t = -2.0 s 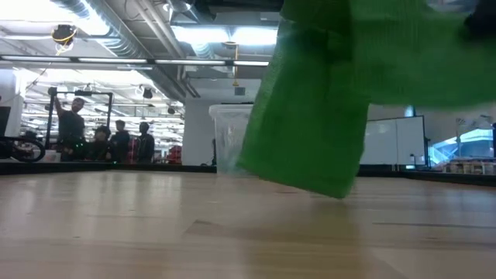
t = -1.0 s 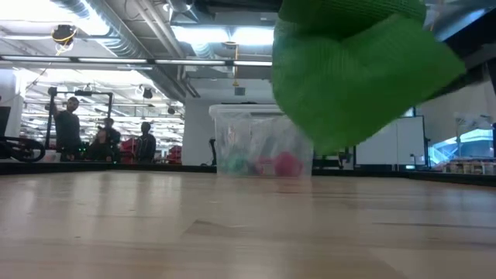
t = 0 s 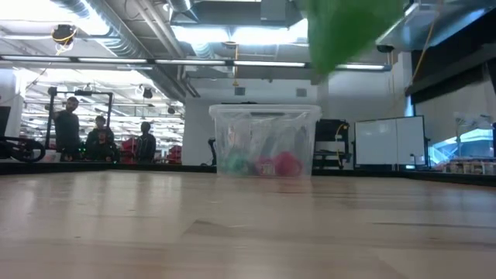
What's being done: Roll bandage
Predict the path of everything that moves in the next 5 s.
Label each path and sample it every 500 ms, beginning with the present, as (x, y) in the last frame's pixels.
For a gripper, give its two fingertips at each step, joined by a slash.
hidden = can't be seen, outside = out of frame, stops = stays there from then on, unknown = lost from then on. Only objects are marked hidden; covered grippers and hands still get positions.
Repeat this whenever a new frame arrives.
green bandage: (350, 22) (299, 78) (295, 80) (306, 84) (317, 89) (321, 93) (314, 93) (312, 92) (307, 93) (300, 93) (295, 93)
robot's right gripper: outside/(342, 3) outside outside outside outside outside outside outside outside outside outside

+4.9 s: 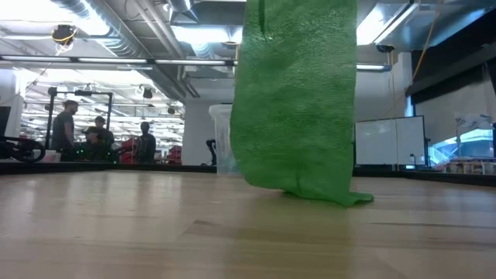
green bandage: (296, 94) (292, 92) (313, 93) (308, 93) (303, 94) (301, 93) (303, 91) (299, 91) (291, 92) (284, 92) (278, 91)

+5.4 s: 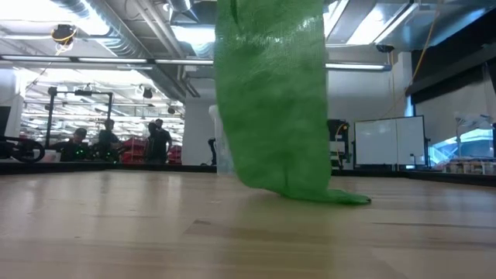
green bandage: (274, 91) (264, 88) (257, 87) (255, 87) (255, 87) (255, 87) (258, 88) hidden hidden hidden hidden

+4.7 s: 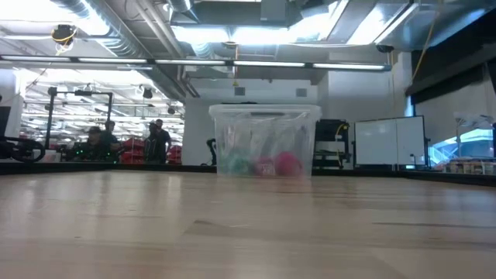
green bandage: hidden hidden hidden hidden hidden hidden (293, 9) (308, 18) (308, 59) (339, 80) (305, 90)
robot's right gripper: outside outside outside outside outside (253, 21)/(257, 26) (259, 6)/(266, 33) (286, 2)/(292, 41) (290, 5)/(299, 42) outside/(332, 16) outside

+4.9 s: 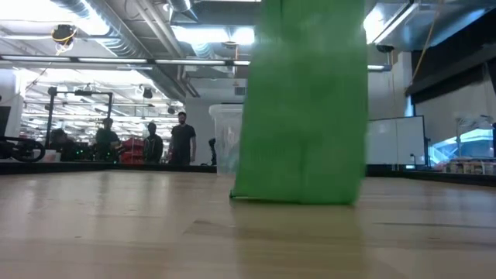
green bandage: (305, 98) (302, 59) (300, 65) (299, 64) (336, 60) (332, 38) (288, 58) (277, 66) (281, 67) (285, 66) (289, 62)
robot's right gripper: outside outside outside/(317, 13) outside outside outside outside outside outside outside outside

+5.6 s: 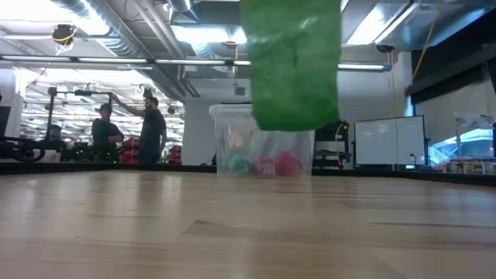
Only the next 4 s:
green bandage: (293, 57) (425, 2) hidden hidden hidden hidden hidden (320, 20) (315, 28)
robot's right gripper: outside outside outside outside outside outside (253, 12)/(254, 12) (266, 68)/(266, 69) (266, 79)/(273, 92)

